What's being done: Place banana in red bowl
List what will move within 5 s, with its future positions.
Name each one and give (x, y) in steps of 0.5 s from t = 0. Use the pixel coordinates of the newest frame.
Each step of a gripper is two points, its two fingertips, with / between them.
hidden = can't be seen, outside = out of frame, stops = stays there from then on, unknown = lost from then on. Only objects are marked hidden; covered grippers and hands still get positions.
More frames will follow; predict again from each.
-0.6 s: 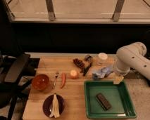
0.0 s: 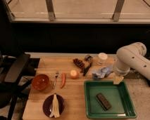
robot's right gripper: (115, 84)/(112, 71) (115, 84)/(112, 70) (115, 84)/(112, 70) (115, 84)/(112, 70) (112, 82)/(107, 69) (97, 82)/(88, 70) (89, 87)/(76, 77) (87, 86)/(73, 78) (71, 87)/(57, 82) (60, 90)/(46, 87) (60, 93)/(45, 91)

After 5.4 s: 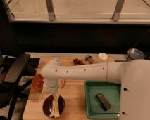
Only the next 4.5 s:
peeled banana: (55, 107) (55, 107) (54, 107) (59, 100) (61, 84) (54, 73) (45, 70) (42, 72) (44, 76) (48, 78)
robot's right gripper: (58, 100)/(43, 97) (58, 108)/(44, 103) (57, 109)/(51, 107) (60, 101)/(59, 100) (62, 84)/(61, 84) (55, 72)/(55, 72) (45, 68)/(44, 68) (46, 74)/(38, 71) (50, 78)/(38, 72) (52, 79)/(40, 73)

